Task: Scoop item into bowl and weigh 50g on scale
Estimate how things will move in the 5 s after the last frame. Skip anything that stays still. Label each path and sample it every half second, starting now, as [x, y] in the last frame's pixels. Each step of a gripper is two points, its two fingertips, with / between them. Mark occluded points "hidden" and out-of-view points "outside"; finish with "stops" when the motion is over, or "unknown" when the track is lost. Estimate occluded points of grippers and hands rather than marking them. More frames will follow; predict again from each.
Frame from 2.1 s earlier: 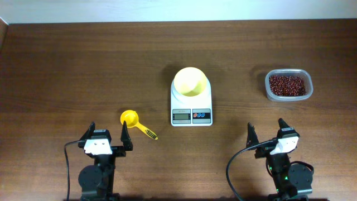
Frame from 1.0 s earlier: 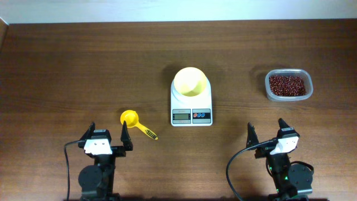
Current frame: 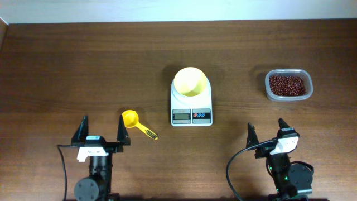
robot's left gripper: [87, 115]/[120, 115] [78, 107]/[114, 106] [84, 77]/[117, 77] [99, 79]/[129, 80] [100, 79]/[130, 81] [88, 89]/[118, 81] [85, 92]/[114, 81] [81, 97]/[109, 83] [82, 96]/[109, 83] [103, 119]/[125, 101] [118, 125]/[129, 115]

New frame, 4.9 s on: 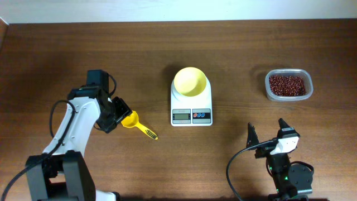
yellow measuring scoop: [137, 123] [137, 123] [137, 123] [138, 123] [134, 113] [131, 103] [129, 97] [129, 100] [138, 103] [165, 101] [174, 106]
robot's left gripper: [116, 127]/[129, 115] [122, 128]/[129, 122] [126, 127]/[126, 127] [128, 124]/[128, 124] [120, 103]/[120, 103] [116, 99]/[116, 99] [116, 100]/[116, 100] [116, 103]/[116, 103] [126, 107]/[126, 107] [153, 102]/[153, 102] [162, 105]/[162, 105]
robot's right gripper: [250, 124]/[279, 120] [250, 124]/[279, 120] [250, 124]/[279, 120] [250, 124]/[279, 120] [250, 124]/[279, 120] [250, 124]/[279, 120] [249, 123]/[272, 122] [250, 122]/[265, 123] [240, 123]/[251, 120] [207, 130]/[213, 124] [191, 123]/[197, 120]

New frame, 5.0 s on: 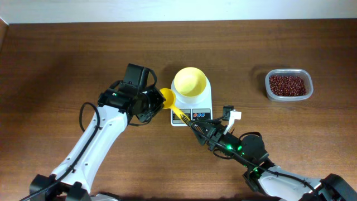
yellow measuring scoop: [174, 106] [170, 104] [169, 103] [177, 105] [187, 111] [189, 114] [189, 113] [190, 112] [189, 112] [197, 102] [222, 88]
robot's left gripper: [162, 105]/[162, 105] [158, 103]/[158, 103] [156, 103]/[156, 103] [169, 107]/[169, 107] [175, 111]/[175, 111] [177, 114]/[177, 114] [178, 111]/[178, 111] [178, 111]/[178, 111] [171, 115]/[181, 107] [145, 98]/[171, 85] [142, 101]/[167, 87]
robot's right gripper: [191, 123]/[197, 120] [194, 120]/[195, 120] [193, 121]/[197, 120] [191, 122]/[195, 121] [192, 120]/[194, 120] [193, 120]/[194, 119] [193, 120]/[194, 120] [193, 120]/[194, 120] [193, 120]/[193, 120] [205, 110]/[205, 110] [228, 100]/[228, 100]

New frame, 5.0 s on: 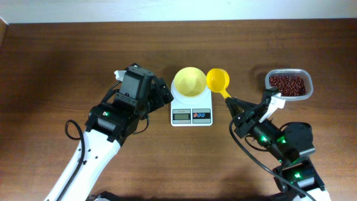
yellow measuring scoop: [222, 88] [261, 87] [269, 88] [268, 88] stops
robot's left gripper: [142, 101]/[167, 87] [148, 93]/[175, 85] [175, 99]/[203, 102] [197, 107]/[197, 107] [197, 113]/[197, 113] [195, 113]/[195, 113] [197, 112]/[197, 112] [197, 112]/[197, 112] [197, 115]/[197, 115] [196, 95]/[196, 95] [88, 14]/[88, 14]
robot's right gripper: [228, 100]/[228, 100] [265, 97]/[265, 97] [273, 97]/[273, 97] [271, 97]/[271, 97] stops

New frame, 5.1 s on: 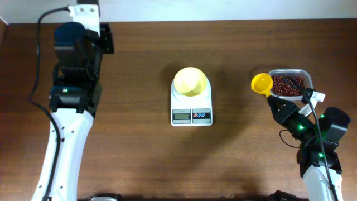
yellow measuring scoop: [267, 91] [279, 87] [281, 87] [281, 87] [281, 87] [280, 88] [281, 88] stops
robot's left gripper: [95, 18]/[95, 18] [188, 106]/[188, 106] [195, 113]/[195, 113] [196, 113]/[196, 113] [197, 115]/[197, 115] [197, 115]/[197, 115] [198, 113]/[198, 113] [182, 82]/[182, 82] [199, 114]/[199, 114] [197, 112]/[197, 112] [196, 114]/[196, 114]
robot's right gripper: [270, 98]/[270, 98] [282, 92]/[282, 92] [282, 92]/[282, 92] stops

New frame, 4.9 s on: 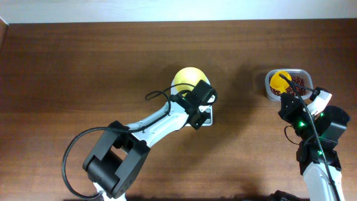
yellow measuring scoop: [283, 89] [283, 89] [283, 89] [283, 89] [283, 89] [283, 89] [283, 89] [282, 89] [282, 89] [280, 89] [273, 89]
robot's left gripper: [196, 114]/[196, 114] [197, 114]/[197, 114] [198, 114]/[198, 114] [195, 113]/[195, 113] [196, 114]/[196, 114] [198, 115]/[198, 115] [198, 115]/[198, 115] [197, 115]/[197, 115] [174, 49]/[174, 49] [98, 28]/[133, 36] [134, 82]/[154, 106]

